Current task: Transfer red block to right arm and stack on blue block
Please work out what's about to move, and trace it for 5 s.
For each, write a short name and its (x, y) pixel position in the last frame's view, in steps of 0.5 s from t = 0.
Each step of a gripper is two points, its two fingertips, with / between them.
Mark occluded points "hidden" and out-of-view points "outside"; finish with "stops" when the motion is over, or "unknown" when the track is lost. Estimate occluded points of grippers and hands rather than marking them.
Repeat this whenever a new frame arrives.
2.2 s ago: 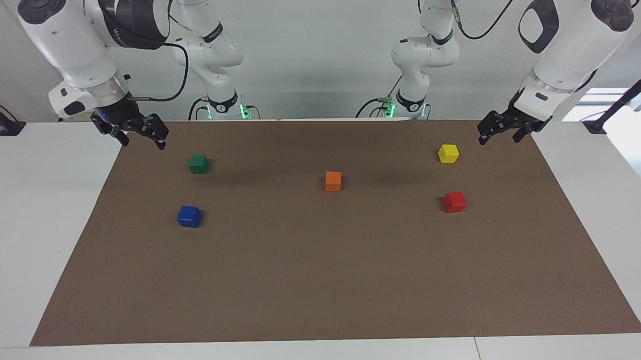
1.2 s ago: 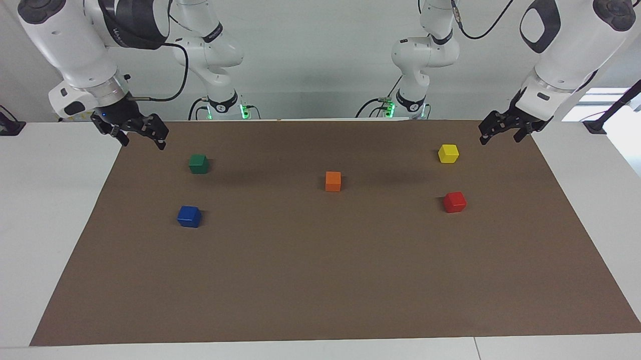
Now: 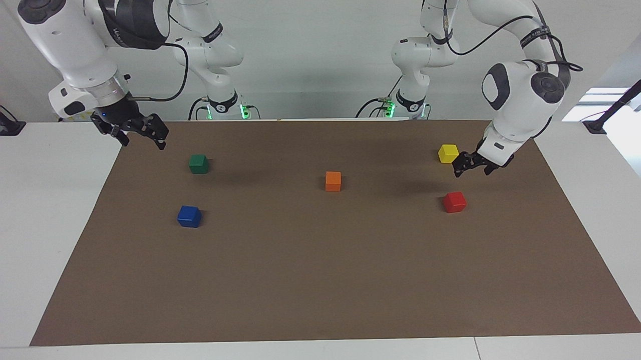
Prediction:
red block: (455, 202) (455, 202) (455, 202) (455, 202) (455, 202) (454, 197) (442, 181) (416, 162) (383, 153) (349, 150) (332, 151)
robot's left gripper: (457, 175)/(485, 173) (448, 187)/(474, 185) (448, 195)/(474, 193) (445, 202)/(470, 200) (442, 207)/(463, 205) (447, 204)/(459, 200) (434, 191)/(442, 182) (408, 169)/(409, 155) (384, 164)/(381, 148) (347, 164)/(342, 148) (333, 165)/(326, 150)
robot's right gripper: (128, 143)/(162, 147) (126, 143)/(161, 145) (166, 157)/(195, 147) (212, 184)/(223, 165) (270, 166)/(265, 145) (281, 154)/(264, 137) (295, 153)/(276, 136) (303, 152)/(283, 135) (316, 159)/(298, 142) (327, 163)/(310, 146) (327, 164)/(311, 147)

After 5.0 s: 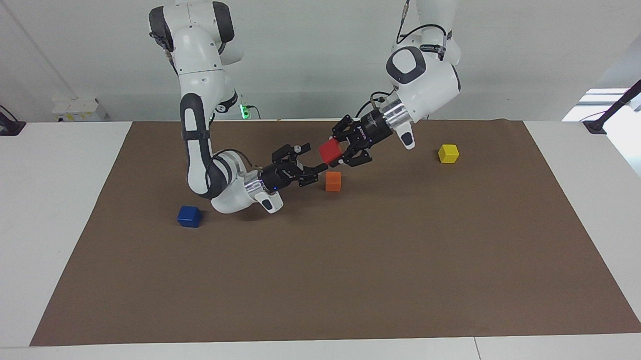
red block: (330, 151) (326, 151) (324, 151) (321, 151) (319, 152) (320, 153) (322, 156) (324, 162) (315, 163) (300, 161) (248, 156)
robot's left gripper: (331, 165)/(324, 150) (326, 165)/(320, 150) (323, 164)/(316, 150) (317, 163)/(312, 150) (318, 165)/(312, 152) (318, 166)/(312, 152) (323, 167)/(314, 149) (346, 174)/(332, 150) (390, 178)/(378, 154) (430, 171)/(425, 148) (451, 169)/(459, 152)
robot's right gripper: (327, 164)/(311, 147) (329, 167)/(314, 148) (331, 167)/(316, 148) (332, 168)/(319, 150) (332, 165)/(324, 153) (333, 165)/(324, 153) (334, 169)/(326, 157) (334, 173)/(327, 161) (333, 178)/(328, 166) (309, 175)/(309, 164) (248, 171)/(257, 161)

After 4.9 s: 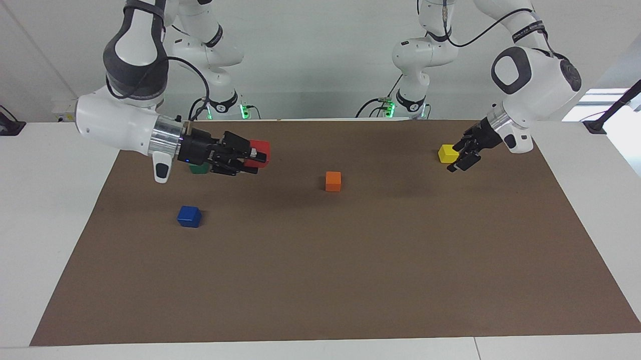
red block: (257, 154) (201, 168) (168, 182) (167, 207) (175, 211) (180, 208) stops
robot's left gripper: (450, 170)/(454, 150) (473, 165)/(490, 153) (481, 159)/(506, 151) (487, 154)/(517, 150) (481, 154)/(513, 152) (474, 154)/(507, 153) (474, 153)/(506, 152) (479, 148)/(512, 147) stops
robot's right gripper: (260, 170)/(267, 159) (192, 182)/(209, 177) (157, 190)/(177, 191) (158, 217)/(178, 218) (167, 221)/(186, 221) (173, 216)/(192, 216) stops

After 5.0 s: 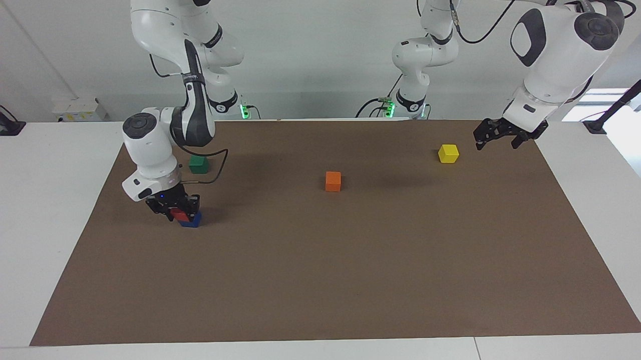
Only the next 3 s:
robot's right gripper: (173, 219)/(191, 220) (170, 219)/(193, 219) (164, 216)/(194, 216) (154, 197)/(187, 198) (148, 154)/(183, 154) (143, 140)/(178, 141) (140, 139)/(175, 140)

